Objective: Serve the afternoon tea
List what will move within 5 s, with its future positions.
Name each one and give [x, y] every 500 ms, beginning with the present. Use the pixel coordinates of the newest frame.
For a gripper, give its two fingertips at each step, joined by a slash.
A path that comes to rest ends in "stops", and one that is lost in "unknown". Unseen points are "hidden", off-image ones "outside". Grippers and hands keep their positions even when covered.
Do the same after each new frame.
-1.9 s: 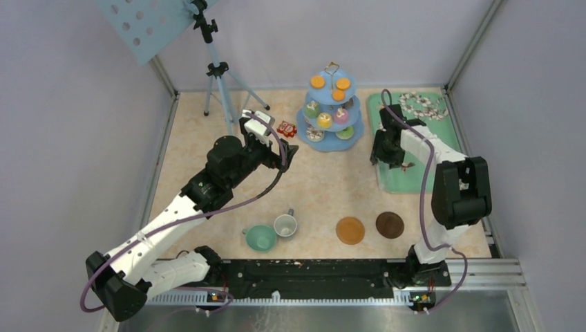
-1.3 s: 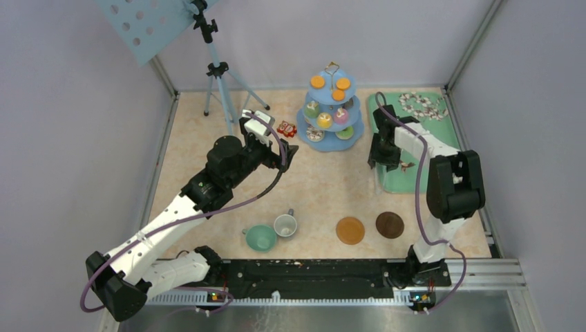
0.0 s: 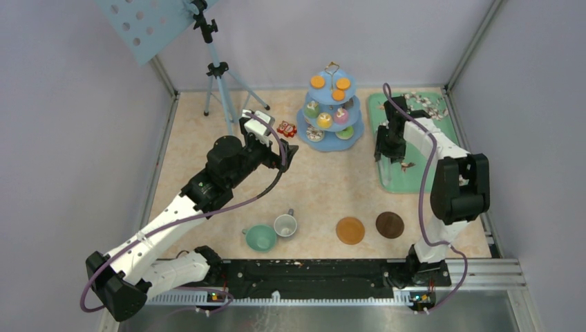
robot's right gripper: [379, 160]/[390, 162] [381, 162]/[392, 164] [381, 169]/[392, 170] [381, 171]/[392, 171] [383, 170]/[393, 171] [387, 162]/[396, 164] [391, 162]/[398, 166] [392, 165]/[400, 168] [385, 172]/[395, 173] [380, 168]/[399, 170] [379, 167]/[399, 168]

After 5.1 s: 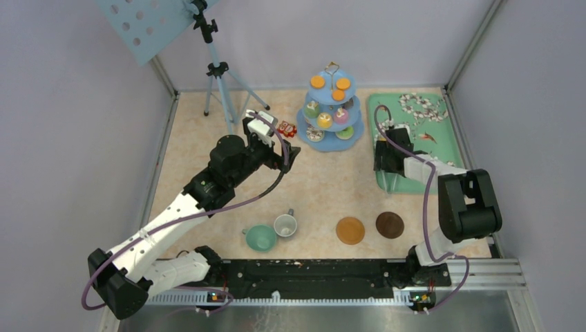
metal tongs: [389, 164] [391, 163] [392, 162] [381, 142] [359, 109] [347, 109] [336, 109] [337, 110] [337, 111] [345, 118] [358, 127]
rectangular orange biscuit: [383, 142] hidden hidden hidden [347, 81] [332, 84] [320, 86] [322, 89] [324, 94] stops
robot's right gripper: [380, 166]/[398, 167] [385, 166]/[395, 167] [386, 164]/[396, 165] [376, 132]/[386, 133] [351, 110]/[360, 108] [331, 108]/[340, 103] [334, 115]/[343, 110] [336, 114]/[345, 109] [335, 114]/[345, 109] [334, 116]/[345, 110] [354, 130]/[365, 126]

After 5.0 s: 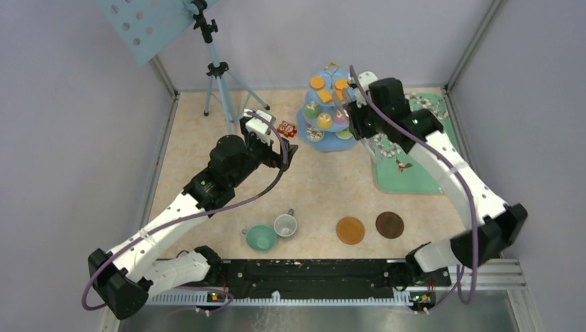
metal tongs: [356, 125] [386, 157] [400, 179] [386, 183] [376, 184] [394, 181] stops
light wooden coaster: [350, 230] [350, 230] [350, 230] [350, 230] [350, 230] [350, 230] [350, 230] [349, 222] [348, 214] [349, 200] [348, 188]
robot's right gripper: [352, 128]/[362, 124] [403, 177]/[412, 179] [397, 179]/[409, 181] [386, 173]/[403, 174] [375, 179]/[393, 179] [387, 170]/[409, 173] [371, 167]/[388, 167] [345, 229]/[349, 228] [338, 218]/[344, 217] [340, 183]/[347, 183] [335, 168]/[342, 168]

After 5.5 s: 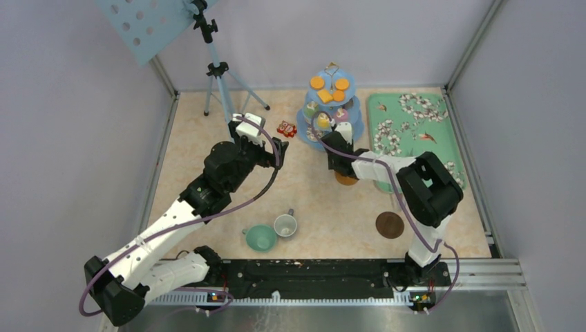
dark wooden coaster: [389, 225] [389, 225] [389, 225] [389, 225] [389, 225] [389, 225] [389, 225] [389, 225] [389, 225] [389, 225] [355, 217]
grey-white mug: [286, 226] [286, 226] [285, 225] [299, 210] [333, 180] [351, 164] stops
robot's left gripper: [260, 131]/[287, 142] [251, 131]/[279, 139] [235, 130]/[265, 135] stops
robot's right gripper: [336, 160]/[345, 159] [302, 179]/[316, 176] [286, 219]/[294, 217] [300, 211]/[300, 211] [364, 163]/[365, 163] [360, 163]/[361, 163] [359, 165]/[360, 165] [358, 165]/[363, 166] [370, 193]/[378, 193] [383, 223]/[385, 223] [359, 219]/[361, 220]

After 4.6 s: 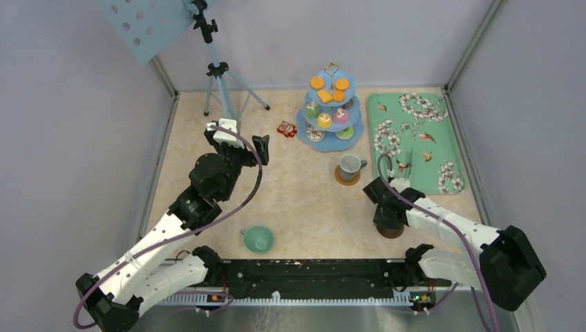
dark wooden coaster: [389, 225] [347, 214] [309, 202] [306, 175] [310, 171] [310, 171] [310, 171] [310, 171] [310, 171] [313, 169] [315, 168]
green teacup: [258, 239] [258, 239] [258, 239] [258, 239] [258, 239] [258, 239] [260, 236] [278, 207] [309, 163] stops
robot's left gripper: [237, 131]/[267, 135] [237, 131]/[267, 135] [237, 131]/[266, 135] [235, 131]/[265, 134] [233, 130]/[263, 134] [220, 130]/[251, 132] [212, 131]/[244, 130] stops
robot's right gripper: [382, 223]/[384, 223] [349, 219]/[351, 219] [302, 190]/[307, 190] [311, 169]/[316, 169] [307, 168]/[319, 166] [268, 218]/[281, 210] [268, 230]/[270, 229] [289, 199]/[290, 198] [320, 162]/[320, 162] [321, 163]/[322, 163] [323, 159]/[324, 159]

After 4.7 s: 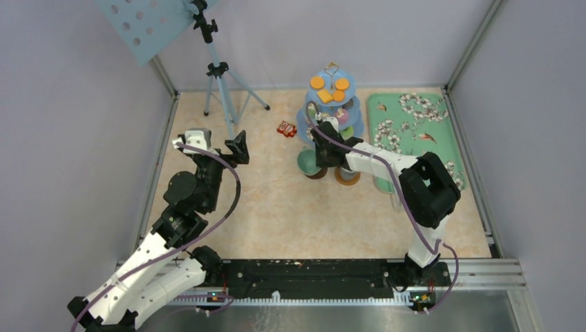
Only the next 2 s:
robot's left gripper: [212, 131]/[244, 131] [214, 131]/[245, 131] [217, 131]/[248, 131] [221, 131]/[252, 132] [213, 110]/[245, 112]
robot's right gripper: [321, 161]/[322, 161] [325, 159]/[326, 159] [322, 160]/[334, 159] [327, 139]/[342, 137] [393, 121]/[420, 116]

